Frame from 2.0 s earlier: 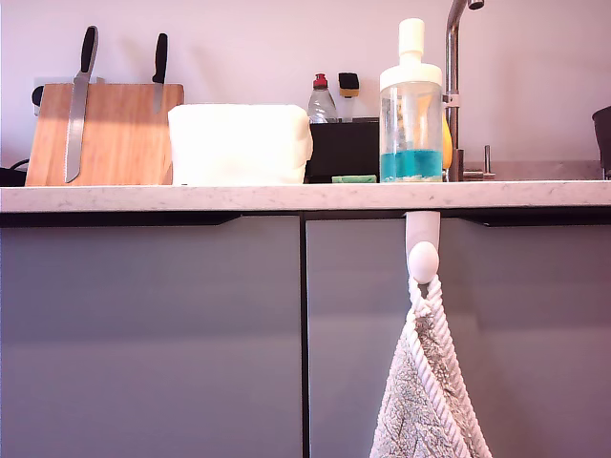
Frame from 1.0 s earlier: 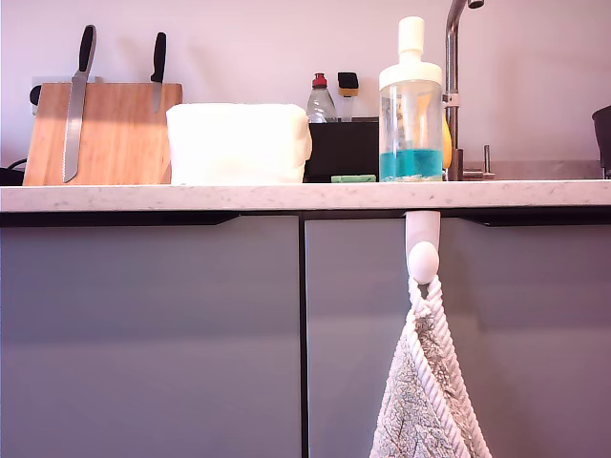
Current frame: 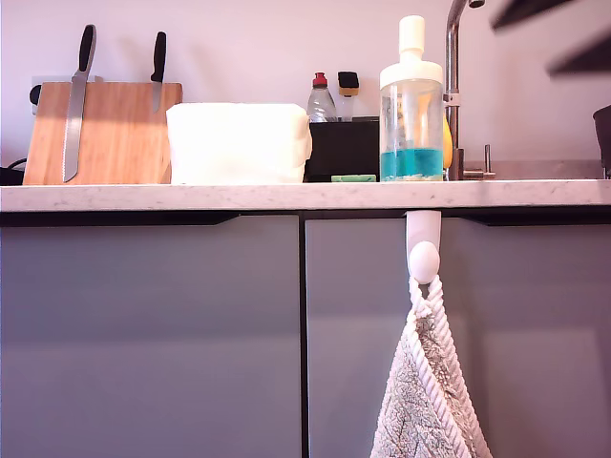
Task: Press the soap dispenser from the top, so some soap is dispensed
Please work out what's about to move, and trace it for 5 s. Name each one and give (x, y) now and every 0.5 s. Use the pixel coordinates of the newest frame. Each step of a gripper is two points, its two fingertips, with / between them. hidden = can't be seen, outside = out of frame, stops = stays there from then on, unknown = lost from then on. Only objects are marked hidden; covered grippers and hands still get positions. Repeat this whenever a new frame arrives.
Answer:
right gripper: (493, 26)/(549, 71) (453, 64)/(506, 94) (414, 102)/(464, 118) (390, 126)/(441, 133) (378, 140)/(431, 144) stops

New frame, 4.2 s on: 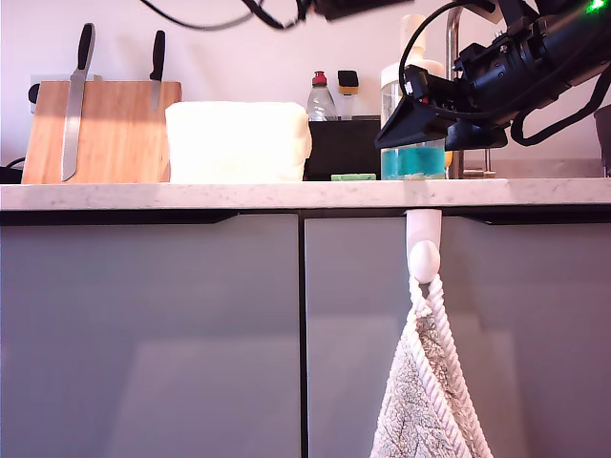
left gripper: (413, 0)/(409, 0) (417, 3)/(412, 2) (420, 7)/(415, 4) (424, 10)/(418, 7) (422, 11)/(416, 8) (420, 12)/(414, 9) (421, 10)/(415, 6) (422, 9)/(416, 5) (423, 8)/(417, 5) (418, 8)/(413, 5) (412, 2)/(406, 1)

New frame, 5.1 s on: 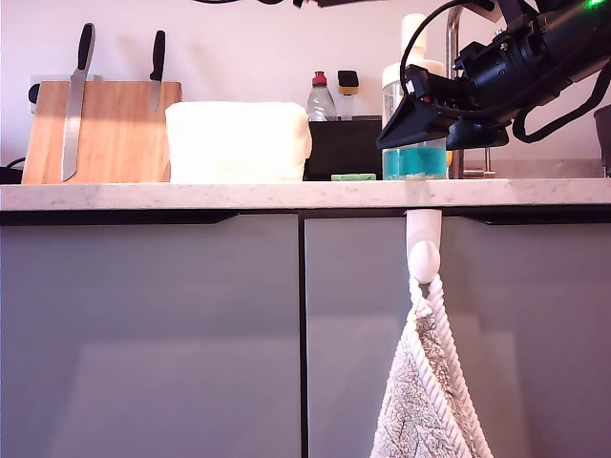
left gripper: (411, 0)/(405, 0) (413, 4)/(407, 2) (415, 7)/(409, 4) (418, 10)/(412, 6) (418, 11)/(412, 7) (418, 11)/(412, 8) (417, 11)/(412, 8) (422, 11)/(416, 8) outside outside outside

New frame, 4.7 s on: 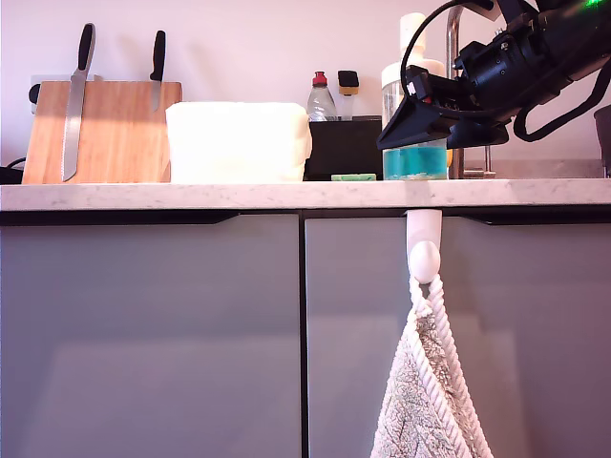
right gripper: (378, 145)/(429, 146) (380, 145)/(431, 146) (381, 144)/(433, 146) (379, 144)/(431, 146) (377, 144)/(431, 145) (376, 144)/(431, 145) (376, 144)/(431, 145) (374, 142)/(434, 143) (375, 130)/(440, 133) (388, 101)/(451, 111) (418, 65)/(480, 84)

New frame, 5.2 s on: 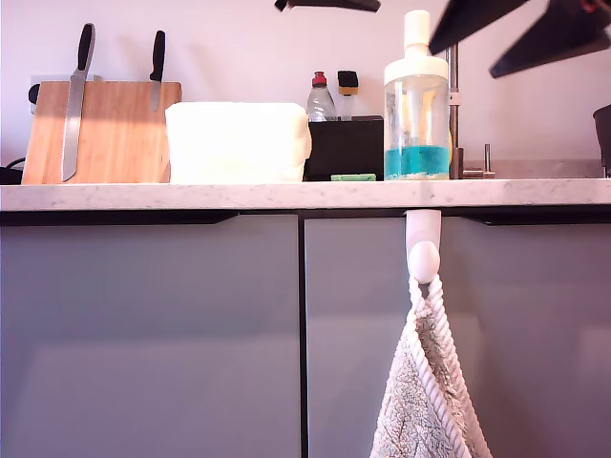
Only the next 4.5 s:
left gripper: (378, 10)/(375, 5) outside outside outside outside (44, 75)/(40, 73) outside outside outside outside
right gripper: (431, 51)/(492, 73) (468, 70)/(522, 86) (505, 89)/(553, 99) (534, 97)/(569, 102) (552, 89)/(564, 90) (598, 49)/(601, 50) outside outside outside outside

